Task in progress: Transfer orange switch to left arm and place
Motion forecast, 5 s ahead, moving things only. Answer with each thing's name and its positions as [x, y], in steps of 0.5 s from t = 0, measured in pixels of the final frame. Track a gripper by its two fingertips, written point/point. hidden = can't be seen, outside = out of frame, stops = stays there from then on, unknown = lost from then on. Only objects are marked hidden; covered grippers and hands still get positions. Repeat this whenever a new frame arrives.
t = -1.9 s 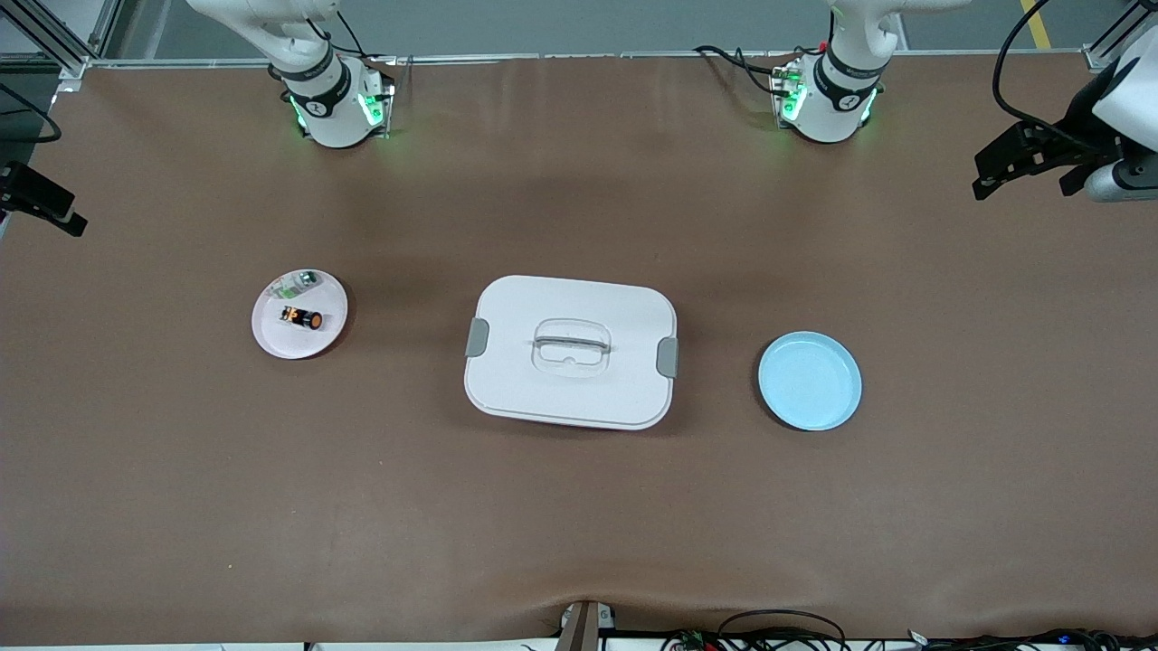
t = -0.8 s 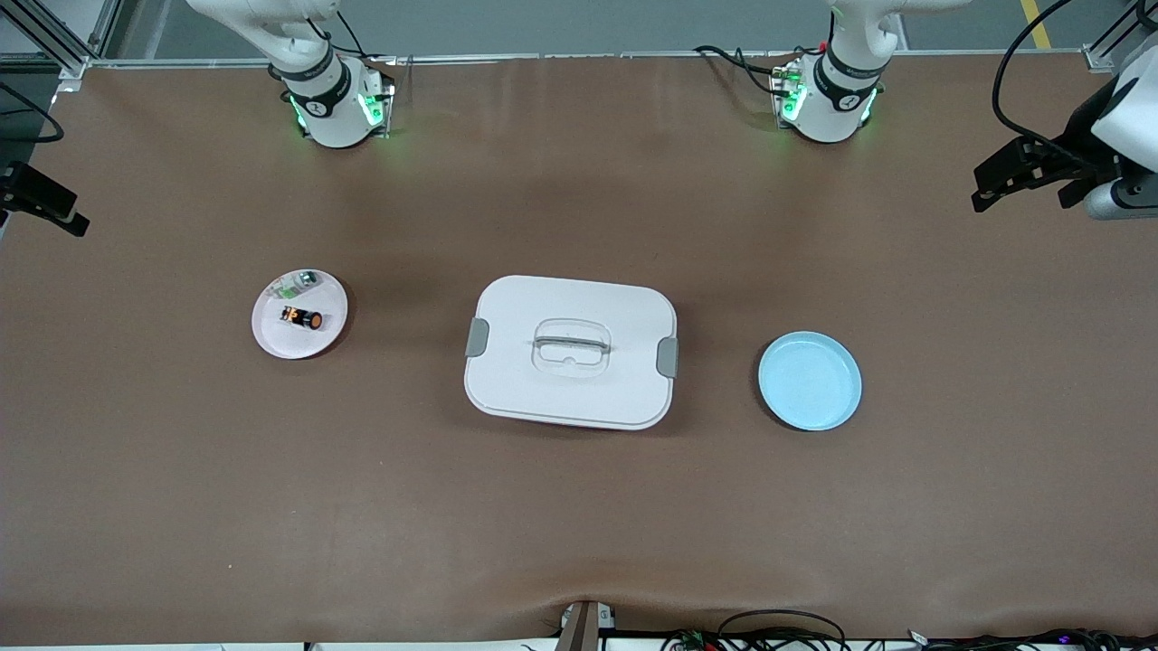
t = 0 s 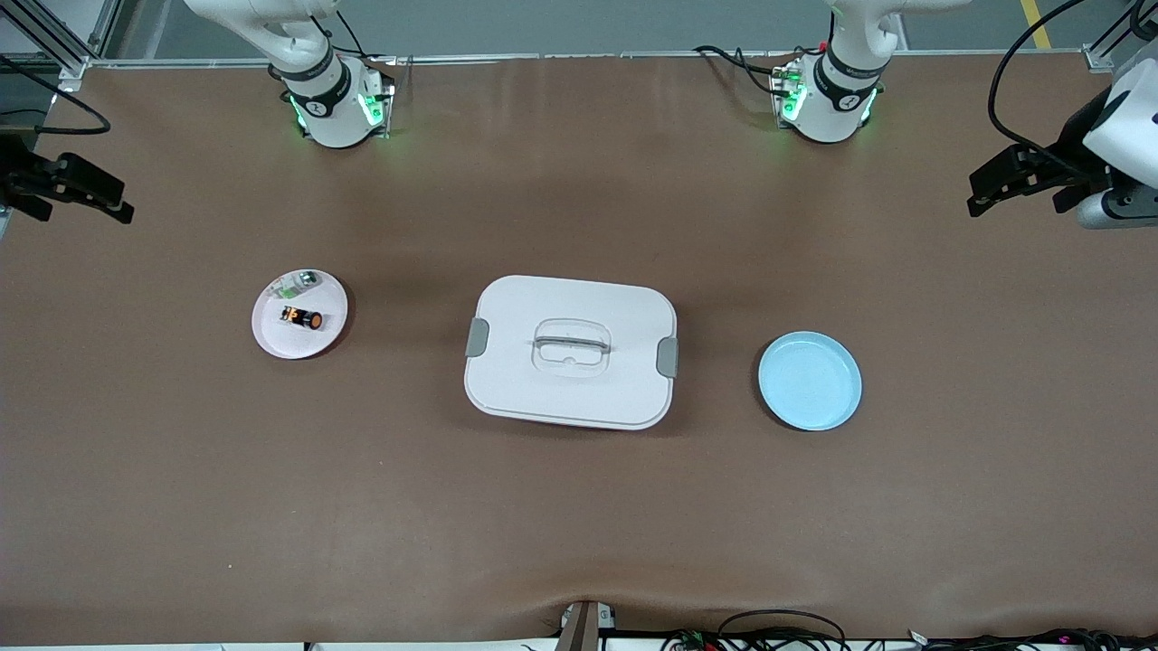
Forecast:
robot's left gripper: [973, 210]/[1052, 206] [973, 212]/[1051, 208] [973, 212]/[1051, 208] [970, 213]/[1047, 209] [971, 211]/[1049, 208] [971, 211]/[1049, 207] [969, 216]/[1046, 213] [964, 224]/[1040, 220] [966, 231]/[1042, 227] [966, 232]/[1042, 228] [967, 246]/[1043, 242]
robot's right gripper: [54, 214]/[129, 216] [108, 232]/[176, 233] [174, 276]/[232, 278] [215, 291]/[266, 297] [238, 297]/[284, 304] [249, 302]/[294, 310] [261, 303]/[304, 312] [268, 308]/[310, 317] [274, 311]/[315, 320] stops

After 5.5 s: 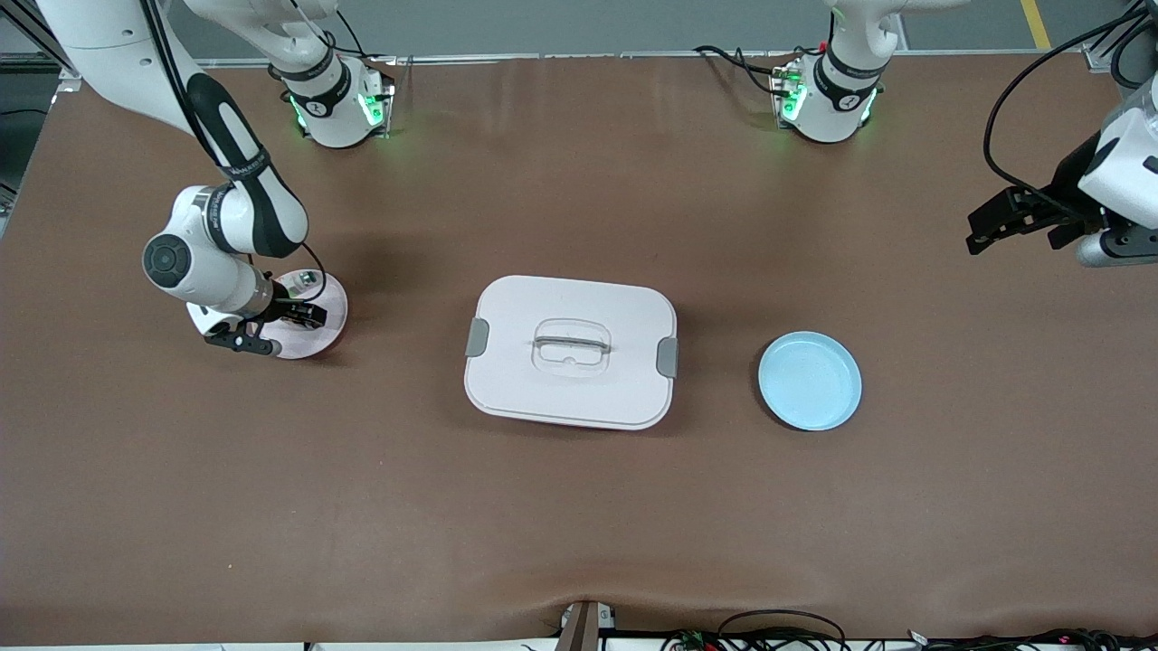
orange and black switch: [302, 318] [303, 316] [311, 302] [348, 276] [450, 246] [543, 239] [595, 251] [629, 259] stops
robot's left gripper: [973, 249]/[1048, 244] [969, 265]/[1043, 259] [967, 271]/[1040, 266] [966, 277]/[1040, 272] [954, 279]/[1023, 278] [880, 267]/[944, 272] [783, 258]/[846, 273] [720, 258]/[775, 280] [698, 242]/[748, 266] [656, 239]/[702, 260] [630, 248]/[673, 267]
robot's right gripper: [287, 314]/[318, 320] [288, 315]/[319, 320] [289, 297]/[323, 303] [311, 266]/[348, 278] [427, 222]/[463, 243] [529, 213]/[559, 242] [591, 224]/[615, 257] [633, 233]/[652, 268] stops

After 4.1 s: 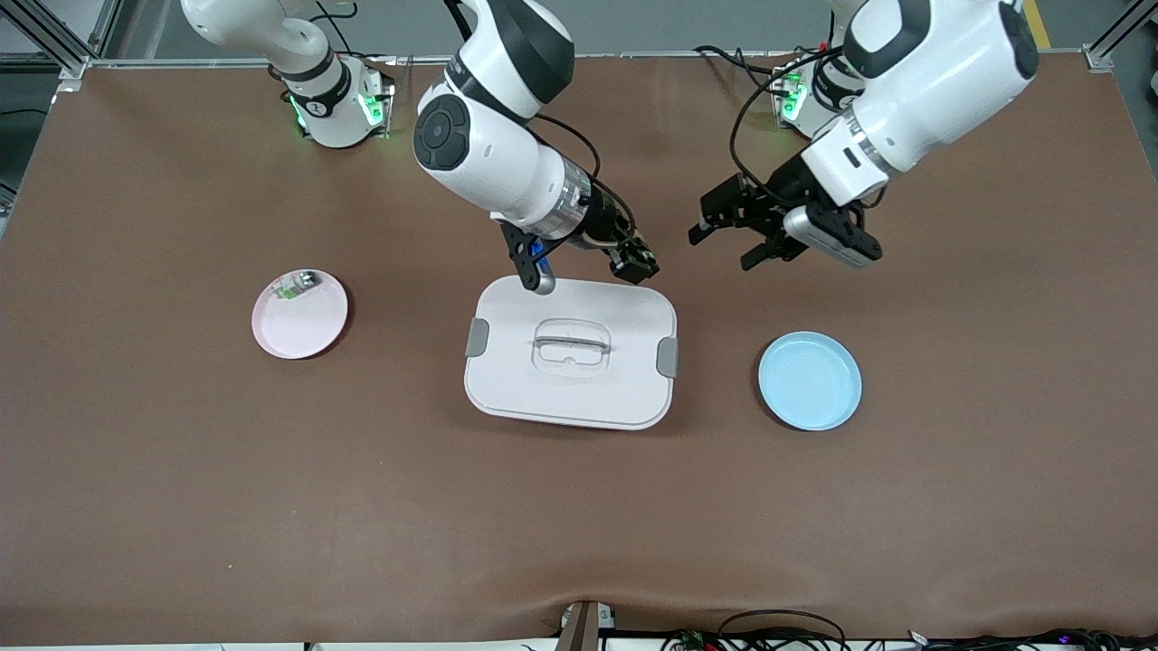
orange and black switch: [635, 262] [633, 264] [632, 265] [633, 266] [635, 266] [637, 266] [652, 273] [705, 299] [797, 334] [834, 356] hidden
robot's left gripper: [690, 240]/[738, 264] [651, 240]/[697, 261] [628, 250]/[671, 268] [610, 250]/[648, 266] [612, 255]/[633, 263] [613, 255]/[633, 264] [620, 261]/[639, 269] [685, 292]/[707, 300] [784, 324]/[808, 333] [826, 344]/[848, 358] [828, 352]/[844, 370]
robot's right gripper: [633, 235]/[653, 270] [633, 235]/[652, 271] [632, 237]/[651, 273] [632, 237]/[651, 273] [633, 239]/[652, 275] [634, 240]/[653, 276] [630, 235]/[655, 282] [610, 231]/[634, 281] [518, 211]/[551, 258] [390, 224]/[440, 253] [248, 245]/[308, 259]

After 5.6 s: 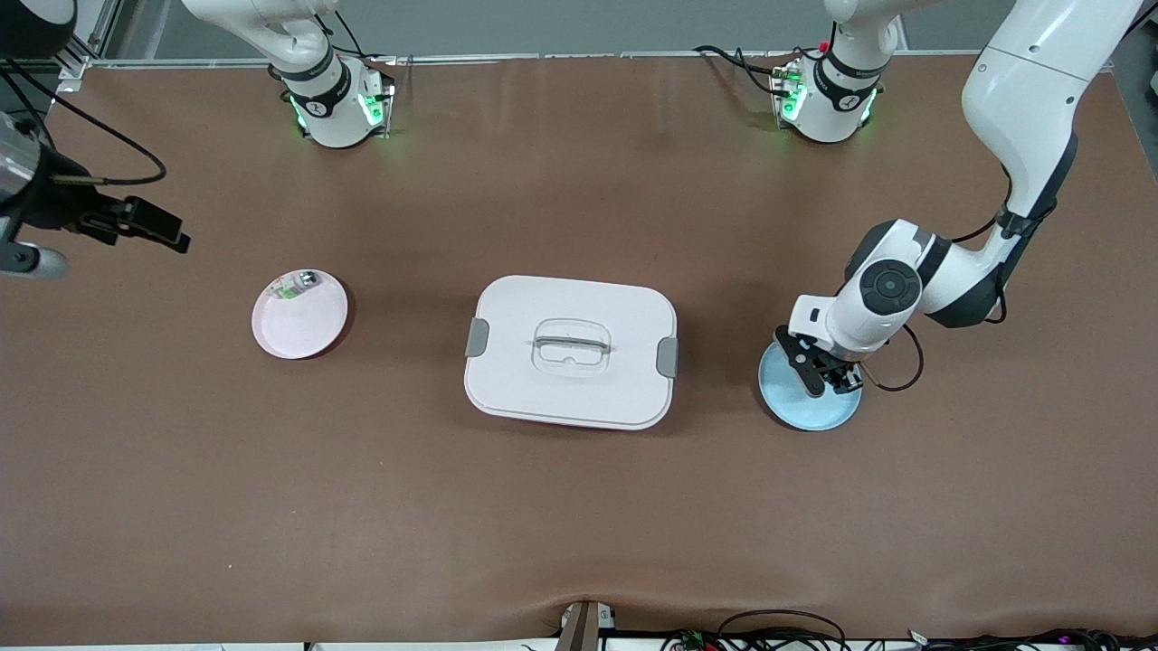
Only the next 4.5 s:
robot's left gripper: [813, 360]/[825, 379] [805, 365]/[824, 389] [821, 380]/[871, 408] [881, 386]/[948, 400] [962, 343]/[1043, 346] [1029, 308]/[1106, 300] [1004, 253]/[1080, 247] [995, 228]/[1070, 223] [998, 220]/[1073, 214] [996, 204]/[1070, 198]
robot's right gripper: [120, 239]/[186, 247] [52, 227]/[123, 234] [37, 226]/[111, 235] [40, 231]/[112, 239] [38, 233]/[109, 241] [36, 236]/[107, 245] [43, 239]/[114, 247] [46, 243]/[118, 251] [50, 245]/[122, 252] [34, 243]/[107, 251]

